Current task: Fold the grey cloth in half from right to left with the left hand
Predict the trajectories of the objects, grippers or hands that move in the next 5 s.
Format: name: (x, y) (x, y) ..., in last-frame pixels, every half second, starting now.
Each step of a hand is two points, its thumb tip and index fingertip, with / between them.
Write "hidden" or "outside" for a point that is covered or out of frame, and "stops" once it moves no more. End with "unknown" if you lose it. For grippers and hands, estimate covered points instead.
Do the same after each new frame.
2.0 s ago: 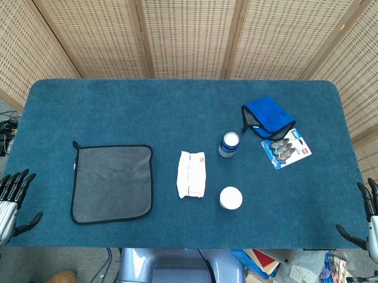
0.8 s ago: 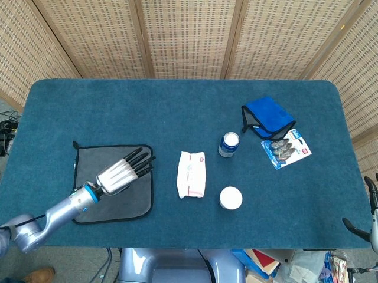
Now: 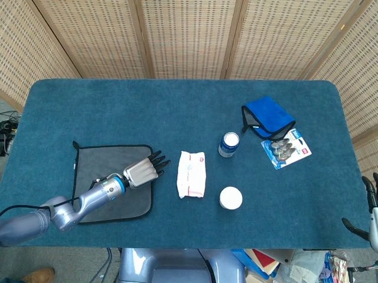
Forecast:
grey cloth with green underside: (112, 183) (112, 183) (112, 183) (112, 183) (112, 183) (112, 183) (109, 183) (102, 183) (96, 183) (94, 183) (93, 183)
left robot hand: (152, 178)/(164, 172) (152, 178)/(163, 173) (153, 178)/(161, 174) (152, 177)/(159, 174) (151, 176)/(157, 174) (149, 175)/(154, 173) (139, 174)/(144, 172) (112, 177)/(118, 174) (93, 178)/(99, 174) (85, 178)/(92, 175) (81, 178)/(88, 174)
right robot hand: (343, 219)/(363, 176) (345, 219)/(365, 177) (346, 219)/(367, 177) (346, 219)/(368, 177) (346, 219)/(367, 177) (345, 219)/(366, 178) (343, 220)/(363, 178) (341, 221)/(360, 179) (338, 222)/(357, 180) stops

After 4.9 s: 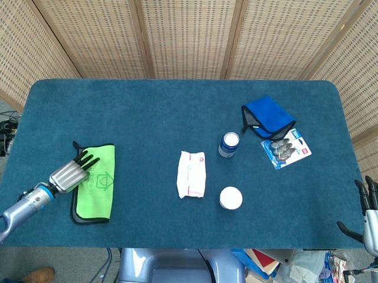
left robot hand: (81, 178)/(89, 174) (79, 178)/(86, 173) (74, 182)/(85, 173) (71, 209)/(82, 197) (72, 218)/(81, 206) (74, 220)/(82, 210) (76, 219)/(84, 211) (78, 218)/(83, 211) (78, 218)/(82, 213) (76, 221)/(85, 210) (71, 221)/(92, 192)

